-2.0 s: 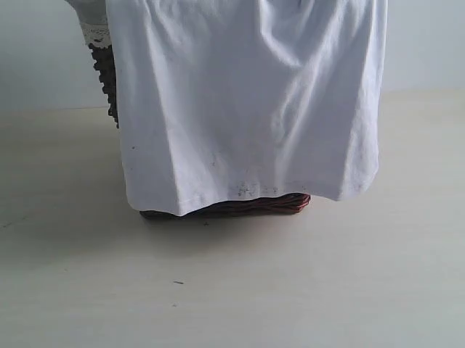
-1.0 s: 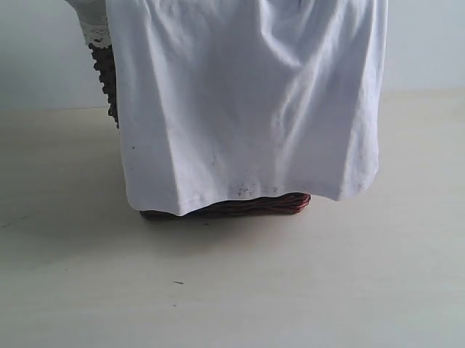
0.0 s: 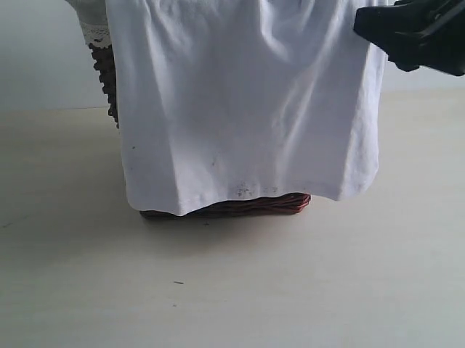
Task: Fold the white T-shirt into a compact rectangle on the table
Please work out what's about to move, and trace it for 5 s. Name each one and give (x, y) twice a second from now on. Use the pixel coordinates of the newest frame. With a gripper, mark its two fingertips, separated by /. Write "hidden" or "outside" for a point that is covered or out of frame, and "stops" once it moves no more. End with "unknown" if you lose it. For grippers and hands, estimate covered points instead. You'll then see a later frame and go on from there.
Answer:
white T-shirt with red lettering: (247, 98) (242, 87) (309, 56) (357, 67) (232, 173) (291, 141) (280, 236) (283, 252) (314, 269) (320, 276) (320, 279)
robot's left gripper: outside outside outside outside outside outside outside outside outside (54, 221)/(73, 227) (177, 282)/(179, 283)
robot's right gripper: (353, 18)/(391, 11) outside outside outside outside outside (242, 36)/(243, 37) (297, 68)/(298, 69) (353, 129)/(364, 129) (347, 115)/(375, 117) (360, 84)/(390, 85)

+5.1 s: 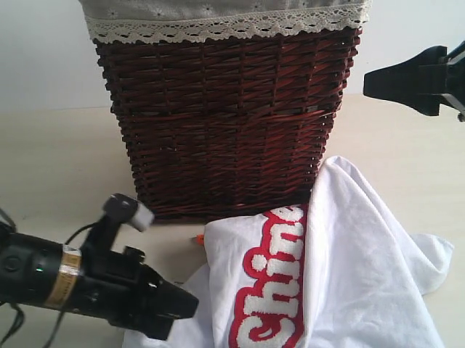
white T-shirt with red lettering: (320, 279) (311, 279) (294, 279) (294, 279) (294, 279) (294, 279) (289, 278) (281, 276) (248, 276) (243, 277) (243, 277)
dark wicker basket: (227, 102) (227, 102) (227, 102) (221, 93) (207, 79) stops
robot's left gripper: (198, 306)/(198, 307) (172, 290)/(172, 291) (108, 215)/(109, 215) (58, 177)/(59, 177) (53, 184)/(54, 184) (91, 211)/(91, 212) (152, 274)/(153, 275) (94, 306)/(95, 307) outside (48, 271)/(49, 271) (41, 249)/(42, 250)
robot's right gripper: (359, 84)/(390, 86) (346, 88)/(377, 89) (320, 71)/(320, 71) (244, 89)/(244, 89) (239, 63)/(239, 63) (233, 19)/(233, 19) (336, 10)/(336, 10) (345, 16)/(345, 16) (345, 16)/(346, 16) (363, 182)/(378, 175) (403, 251)/(421, 246)

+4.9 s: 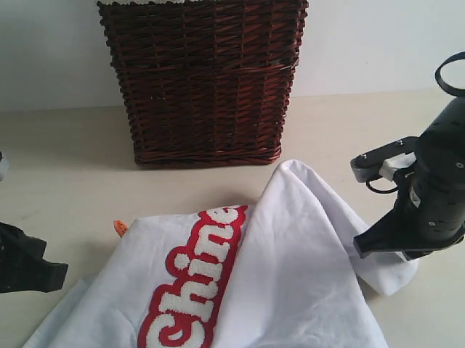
white T-shirt with red lettering: (243, 277) (243, 277) (253, 276) (265, 270) (265, 270) (265, 270) (265, 270) (265, 270) (264, 269) stops
robot's left gripper: (41, 249)/(42, 249) (44, 247)/(45, 247) (49, 252)/(50, 253) (75, 246)/(75, 246) (146, 334)/(147, 335) outside outside outside outside (150, 345)/(151, 345) (115, 324)/(116, 324)
robot's right gripper: (403, 257)/(419, 252) (401, 244)/(420, 241) (434, 220)/(442, 217) (455, 177)/(464, 176) (378, 136)/(390, 133) (390, 338)/(409, 314) outside/(453, 346) outside (377, 304)/(378, 304) (254, 235)/(257, 234) (276, 254)/(304, 233)

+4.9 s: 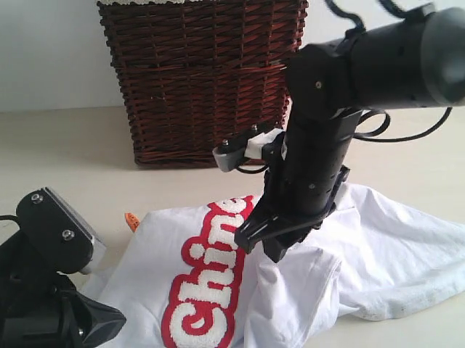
white T-shirt with red lettering: (262, 267) (262, 267) (262, 267) (262, 263) (264, 262) (269, 270) (270, 270) (272, 270) (287, 268) (293, 266) (296, 264)
robot's left gripper: (120, 324)/(121, 325) (114, 318)/(115, 318) (107, 325)/(108, 326) (110, 324)/(111, 324) (114, 324)/(114, 324) (111, 323)/(112, 324) (111, 323)/(111, 324) (111, 323)/(112, 323) (111, 323)/(112, 323) (111, 321)/(112, 322) (111, 279)/(112, 279)
robot's right gripper: (268, 260)/(294, 240) (346, 309)/(376, 288) (297, 275)/(316, 263) (322, 239)/(324, 238) (323, 254)/(324, 253) (407, 289)/(424, 272) (447, 252)/(448, 252) outside outside (456, 207)/(456, 207) (416, 158)/(416, 158)

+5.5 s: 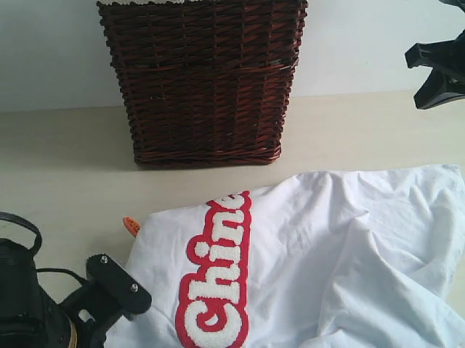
white T-shirt with red lettering: (299, 262) (300, 264) (301, 266) (302, 267) (303, 267) (334, 276) (330, 276) (330, 276) (337, 276) (341, 276) (326, 274)
robot's left gripper: outside outside (129, 319)/(129, 320) (154, 257)/(170, 266) (169, 266)/(170, 267) outside (132, 297)/(168, 331) (117, 278)/(157, 309) (116, 278)/(156, 309) (159, 301)/(195, 332) (167, 260)/(207, 287)
robot's right gripper: (418, 104)/(418, 104) (417, 106)/(417, 106) (415, 105)/(415, 105) (407, 104)/(408, 104) (407, 101)/(407, 101) (407, 100)/(408, 100) (392, 170)/(393, 170) (403, 244)/(404, 244) (441, 220)/(441, 220) (370, 132)/(393, 131) (354, 96)/(379, 99)

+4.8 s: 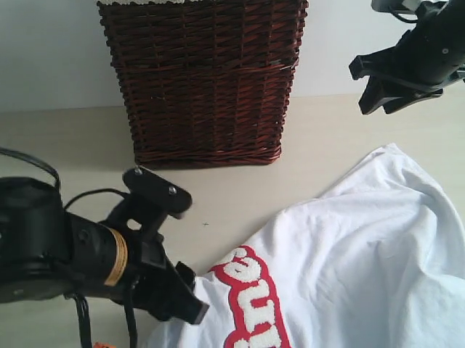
white T-shirt with red lettering: (340, 276) (306, 271) (271, 267) (248, 264) (264, 263) (300, 267) (314, 272) (312, 275) (300, 275) stops
robot's left gripper: (156, 268)/(194, 294) (203, 326)/outside (157, 256)/(158, 256) (135, 203)/(167, 218) (145, 231)/(152, 234) (201, 303)/(206, 311) outside (171, 279)/(200, 347) (130, 251)/(149, 263) (136, 217)/(155, 226) (111, 183)/(132, 191)
robot's right gripper: (361, 108)/(386, 109) (349, 100)/(373, 103) (347, 104)/(371, 107) (344, 102)/(367, 105) (342, 103)/(366, 106) (342, 102)/(365, 105) (342, 102)/(365, 105) (342, 102)/(365, 105) (342, 103)/(365, 106) (329, 138)/(341, 139) (343, 323)/(344, 323)

